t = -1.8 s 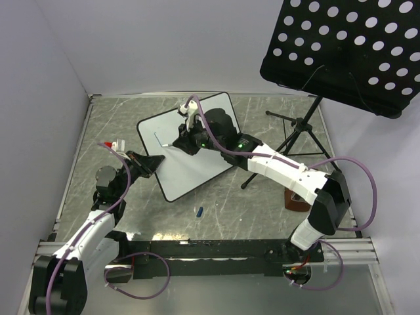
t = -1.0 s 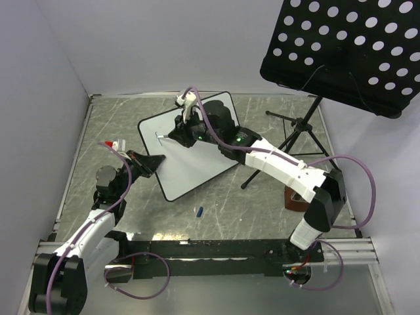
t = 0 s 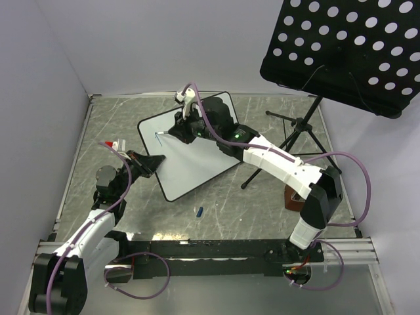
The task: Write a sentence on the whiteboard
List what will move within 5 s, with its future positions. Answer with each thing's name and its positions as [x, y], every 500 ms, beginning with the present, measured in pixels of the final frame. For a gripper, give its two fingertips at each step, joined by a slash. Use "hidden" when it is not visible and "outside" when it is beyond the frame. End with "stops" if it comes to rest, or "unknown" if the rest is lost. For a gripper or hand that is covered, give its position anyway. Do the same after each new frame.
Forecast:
white marker with blue tip: [171, 133] [179, 140] [181, 138] [181, 130] [182, 125] [186, 133] [190, 137] [190, 133] [191, 133] [188, 132] [191, 127]
robot's right gripper: [170, 131]/[171, 129] [176, 138]/[177, 137] [178, 138]/[179, 137] [178, 129]/[179, 128] [179, 123]/[180, 122] [183, 132]/[184, 131] [186, 136]/[187, 135] [187, 131]/[188, 130] [187, 131]/[189, 130] [185, 130]/[186, 129] [187, 126]/[188, 125]

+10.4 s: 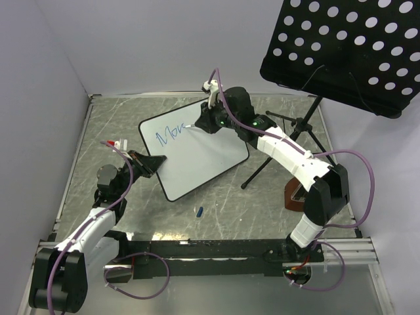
white marker with blue tip: [200, 125] [202, 123] [201, 120] [200, 122] [199, 125] [200, 127] [204, 125] [208, 118] [212, 122] [216, 126] [216, 128]
robot's right gripper: [196, 123]/[198, 122] [199, 122]/[200, 121] [198, 119]/[199, 118] [195, 121]/[196, 120] [194, 124]/[195, 124] [196, 127]/[197, 126] [199, 126]/[200, 125] [202, 117]/[204, 116] [213, 113]/[213, 112] [214, 125]/[215, 124] [213, 127]/[213, 126]

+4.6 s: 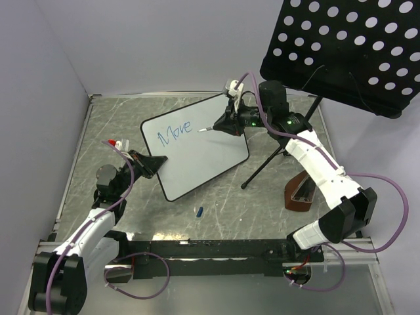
white marker with blue tip: [217, 127] [216, 127] [215, 126] [215, 124] [218, 119] [219, 118] [219, 123] [217, 124] [212, 120] [213, 115] [215, 112]
robot's right gripper: [214, 126]/[214, 125] [213, 127]/[213, 126] [212, 128]/[213, 126] [211, 121]/[212, 120] [215, 116]/[216, 115] [216, 116]/[216, 115] [215, 123]/[216, 121] [214, 123]/[215, 121] [205, 120]/[206, 119] [210, 113]/[211, 111] [212, 111]/[213, 110]

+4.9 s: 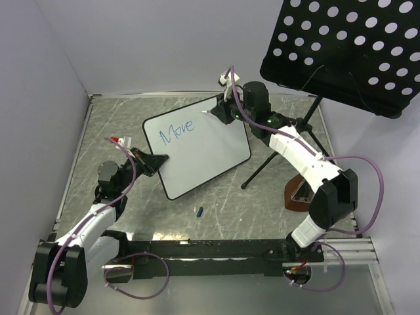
white marker with blue tip: [216, 112] [214, 113] [212, 115] [213, 119] [215, 126] [215, 127] [214, 123] [213, 120] [213, 118] [215, 114] [217, 116]
robot's right gripper: [212, 110]/[213, 109] [211, 111]/[212, 110] [208, 113]/[209, 113] [209, 117]/[210, 116] [211, 124]/[212, 123] [211, 130]/[212, 129] [210, 121]/[211, 120] [209, 117]/[210, 116] [209, 116]/[210, 115] [210, 113]/[211, 112] [213, 114]/[214, 113]

